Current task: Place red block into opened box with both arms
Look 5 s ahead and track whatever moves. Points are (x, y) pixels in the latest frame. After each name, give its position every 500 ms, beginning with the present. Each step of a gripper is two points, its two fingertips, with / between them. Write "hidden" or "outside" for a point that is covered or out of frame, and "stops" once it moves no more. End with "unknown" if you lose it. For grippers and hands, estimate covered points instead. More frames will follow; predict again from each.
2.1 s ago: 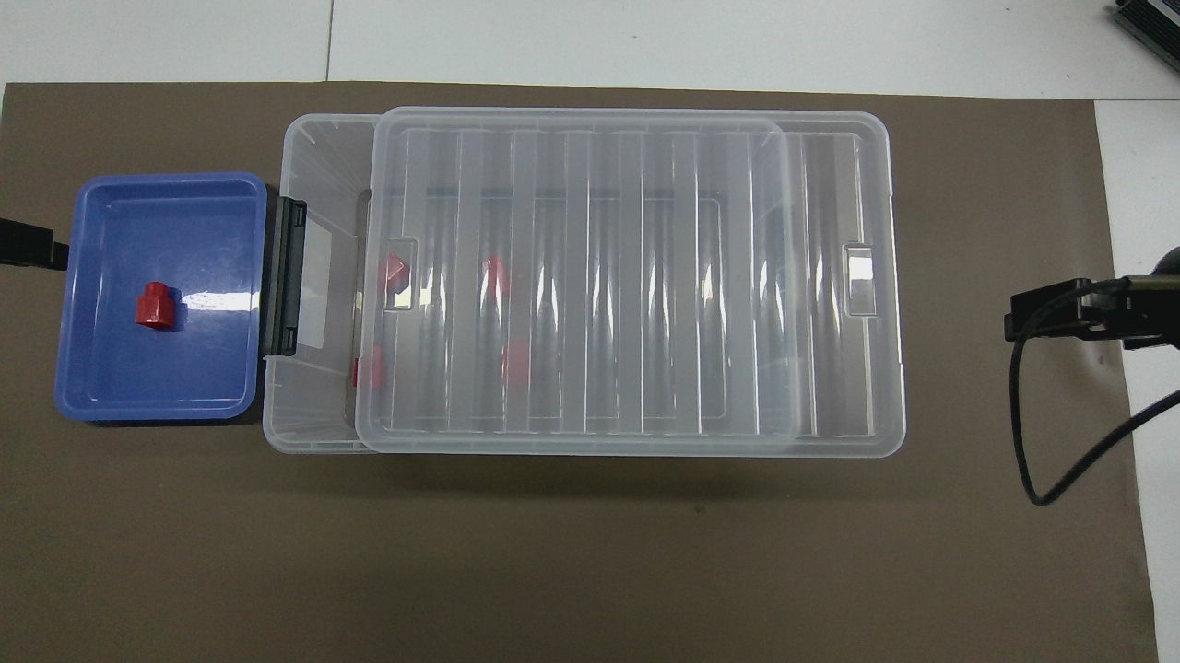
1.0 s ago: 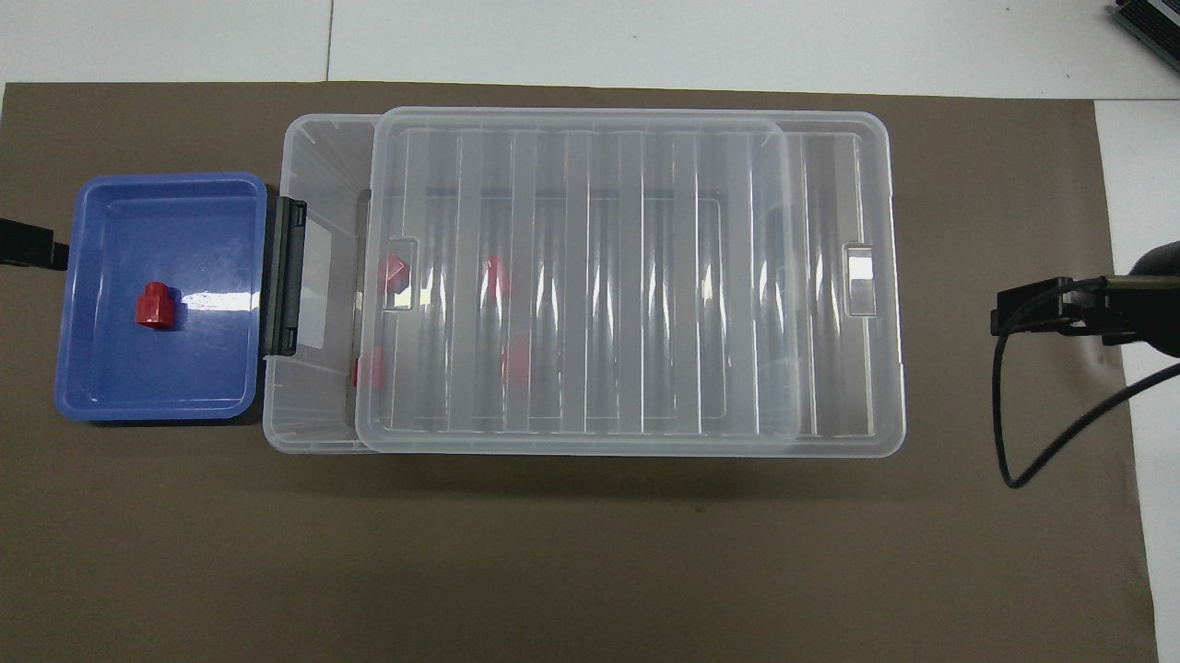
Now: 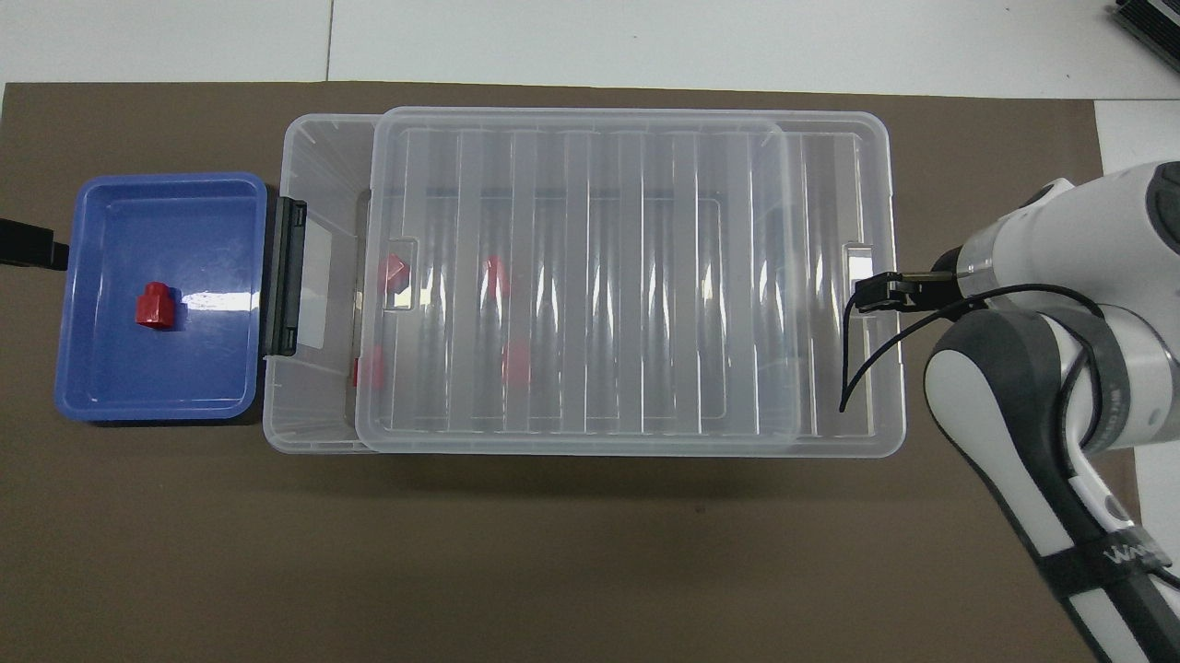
clear ribbed plastic lid: (631, 282) (665, 282) (691, 280) (708, 280) (743, 282) (754, 284) stops
robot's left gripper: (53, 254)/outside (53, 254)/outside (53, 254)/outside (53, 254)/outside (62, 252)/outside (69, 243)/outside (134, 240)/(56, 238) (162, 277)/(93, 276) (175, 296)/(109, 290) (175, 305)/(123, 300) (162, 303)/(138, 301)
robot's right gripper: (944, 311)/(869, 307) (985, 309)/(910, 311) (1012, 299)/(936, 307) (1044, 296)/(968, 307) (1062, 296)/(987, 309) (1071, 296)/(997, 310) (1068, 286)/(989, 297) (1074, 285)/(981, 274) (1113, 263)/(1009, 246) (1073, 288)/(969, 272) (1089, 290)/(986, 272)

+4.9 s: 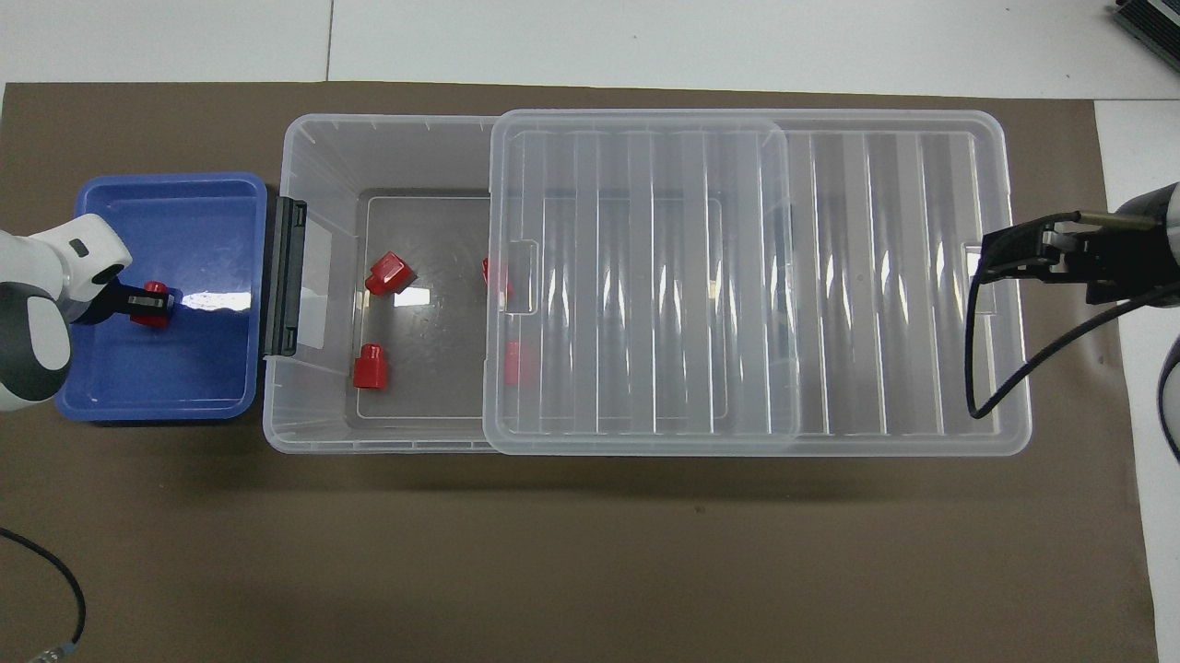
small red block: (151, 306) (116, 269) (153, 254) (225, 245) (292, 229) (344, 227) (398, 262) (420, 289) (439, 311) stops
robot's left gripper: (163, 304)/(139, 301) (127, 261)/(101, 265) (171, 243)/(142, 252) (268, 233)/(239, 246) (306, 216)/(278, 230) (376, 210)/(349, 224) (407, 241)/(383, 252) (428, 280)/(405, 288) (447, 303)/(424, 310) stops
robot's right gripper: (1089, 290)/(986, 272) (1102, 290)/(998, 270) (1109, 291)/(1005, 270) (1115, 291)/(1012, 269) (1124, 291)/(1021, 268) (1124, 291)/(1021, 268) (1126, 292)/(1022, 269) (1119, 294)/(1015, 272) (1102, 294)/(1000, 273) stops

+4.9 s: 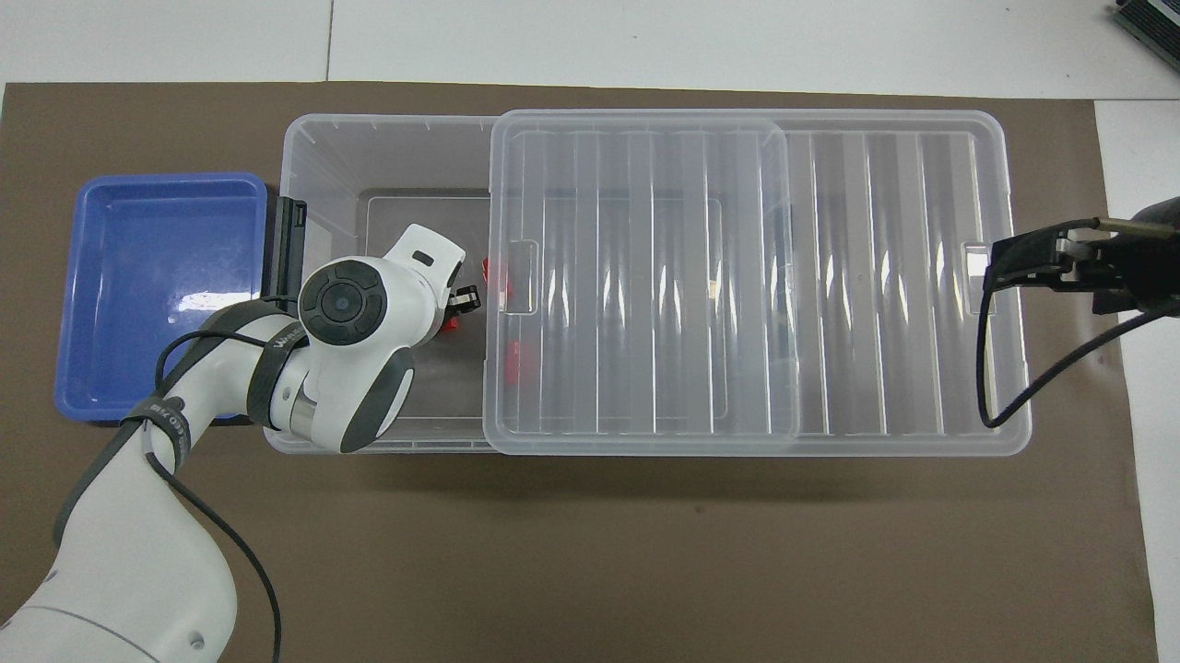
clear ribbed plastic lid: (754, 282) (754, 282) (754, 282) (754, 282) (754, 282) (754, 282) (706, 279) (641, 280) (589, 281) (566, 282) (555, 282)
robot's left gripper: (450, 304)/(428, 311) (457, 301)/(418, 312) (456, 297)/(419, 308) (431, 272)/(388, 285) (288, 236)/(227, 249) (190, 236)/(91, 255) (155, 282)/(52, 303) (88, 319)/outside (168, 318)/(59, 321) stops
robot's right gripper: (1095, 300)/(993, 280) (1097, 300)/(996, 280) (1069, 286)/(1032, 277) (1089, 271)/(1088, 271) (1062, 278)/(1061, 278) (1040, 274)/(1039, 274) (985, 259)/(984, 259) (917, 259)/(916, 259) (858, 267)/(858, 267) (846, 269)/(846, 269) (829, 273)/(828, 273)

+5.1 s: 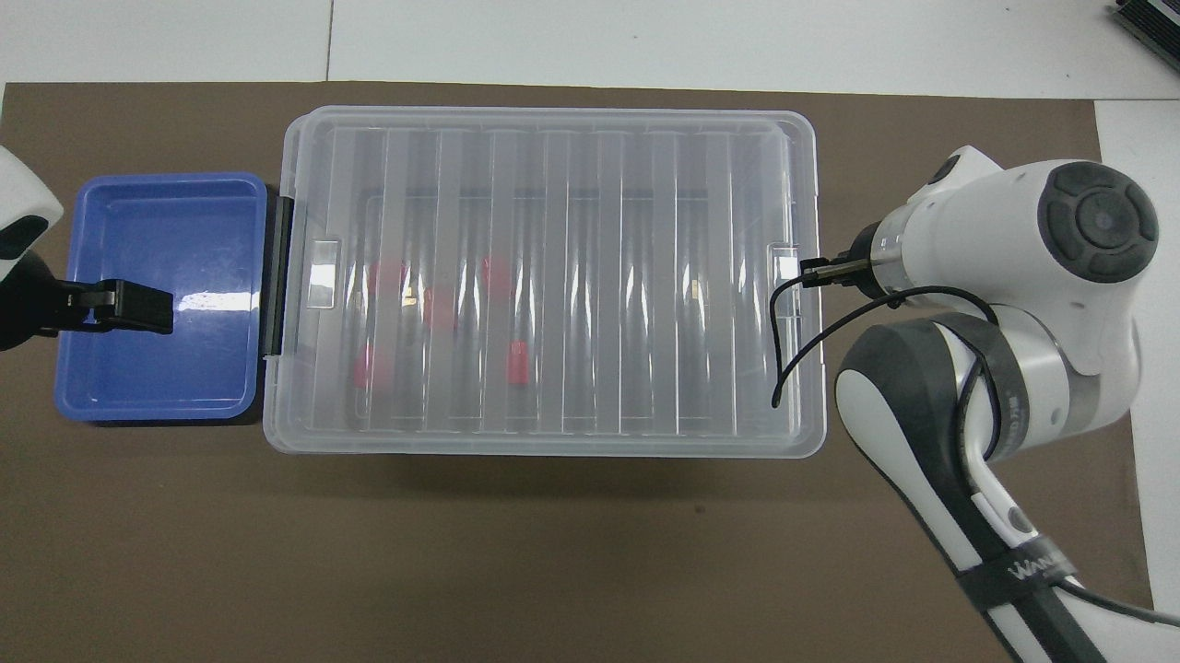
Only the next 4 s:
robot's right gripper: (829, 273)/(828, 273) (829, 273)/(828, 273) (821, 275)/(821, 275) (827, 271)/(826, 271) (908, 289)/(906, 289) (1038, 287)/(969, 278) (1160, 292)/(1054, 273) (1134, 295)/(1030, 285) (1125, 297)/(1021, 288)

